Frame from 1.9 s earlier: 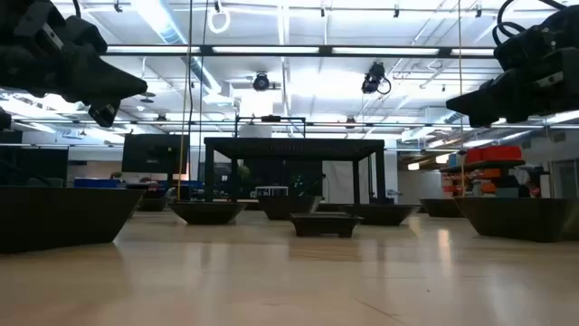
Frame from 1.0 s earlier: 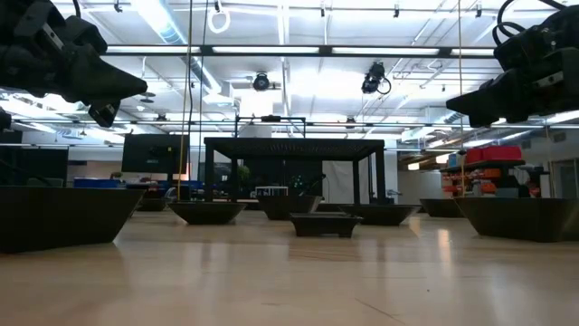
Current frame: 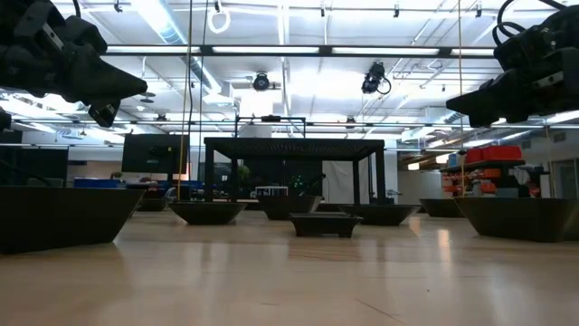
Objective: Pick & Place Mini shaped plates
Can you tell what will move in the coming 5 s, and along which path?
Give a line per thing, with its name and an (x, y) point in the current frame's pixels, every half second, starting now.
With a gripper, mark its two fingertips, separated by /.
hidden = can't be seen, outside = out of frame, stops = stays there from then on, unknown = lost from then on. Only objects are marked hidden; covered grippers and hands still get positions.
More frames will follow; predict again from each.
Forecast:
robot's left gripper: (146, 91)/(144, 88) (146, 91)/(144, 89) (146, 91)/(144, 89) (146, 91)/(144, 89) (146, 91)/(144, 89) (149, 41)/(148, 38) outside outside outside outside outside
robot's right gripper: (448, 105)/(448, 105) (446, 85)/(446, 85) (457, 9)/(457, 10) outside outside outside outside outside outside outside outside

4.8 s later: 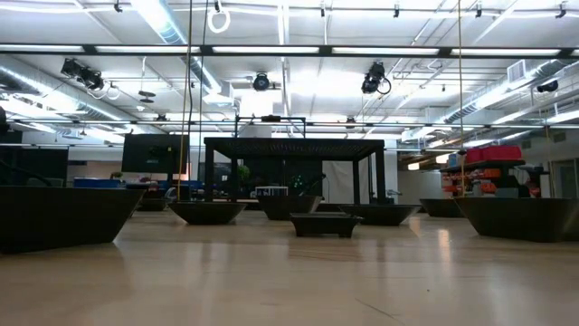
robot's right gripper: outside outside outside outside outside outside outside (517, 2)/(517, 2) (501, 36)/(502, 37) (505, 86)/(509, 87) (482, 125)/(490, 126)

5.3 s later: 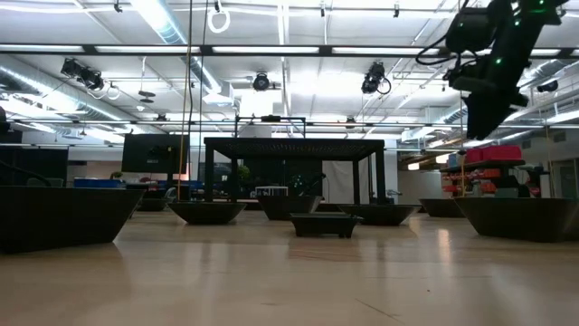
robot's right gripper: (469, 140)/(479, 141) (469, 163)/(480, 162) (441, 160)/(450, 160) (442, 187)/(450, 182) (437, 192)/(446, 187) (444, 168)/(463, 169) (445, 178)/(468, 185) (455, 188)/(477, 196) (462, 198)/(484, 206) (455, 201)/(472, 209) (460, 205)/(466, 207)

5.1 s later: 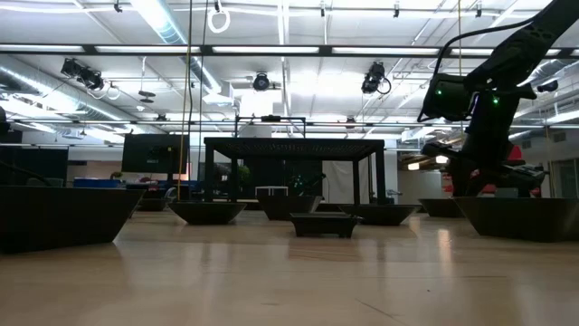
small black square dish: (444, 207) (438, 204) (427, 184) (405, 147) (375, 112) (345, 78) (313, 63) (291, 87) (292, 106) (291, 120) (295, 128)
robot's right gripper: (461, 205)/(465, 207) (463, 206)/(463, 207) (446, 180)/(446, 180) (422, 139)/(423, 139) (390, 88)/(390, 88) (363, 64)/(363, 65) (327, 68)/(327, 68) (307, 91)/(307, 91) (309, 109)/(309, 109) (309, 120)/(309, 120) (313, 129)/(313, 129)

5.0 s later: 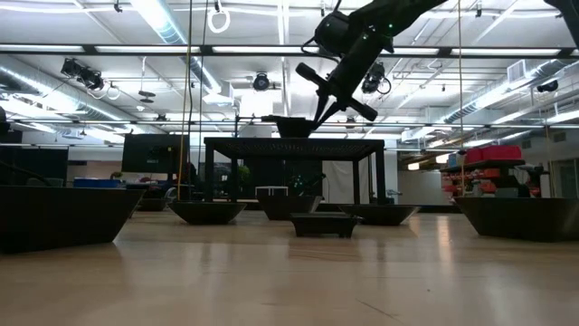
robot's right gripper: (313, 129)/(313, 129) (317, 131)/(317, 131) (317, 131)/(317, 131) (317, 131)/(317, 131) (315, 131)/(315, 131) (314, 133)/(314, 133) (314, 133)/(314, 133) (314, 132)/(314, 133) (312, 131)/(317, 134) (317, 121)/(324, 125) (333, 93)/(340, 98)

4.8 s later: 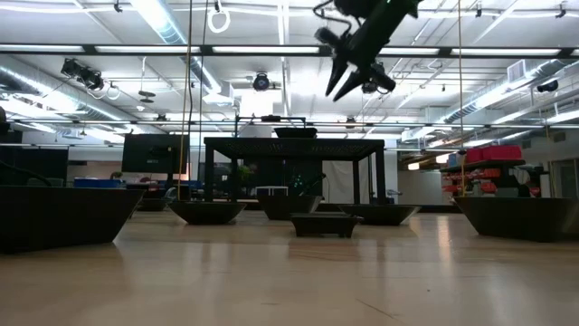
robot's right gripper: (326, 95)/(333, 100) (355, 103)/(362, 108) (398, 117)/(405, 122) (414, 111)/(420, 117) (420, 118)/(430, 124) (415, 146)/(428, 151) (453, 145)/(466, 151) (547, 156)/(562, 158) (546, 188)/(570, 190) (542, 221)/(566, 224) (535, 221)/(557, 226)

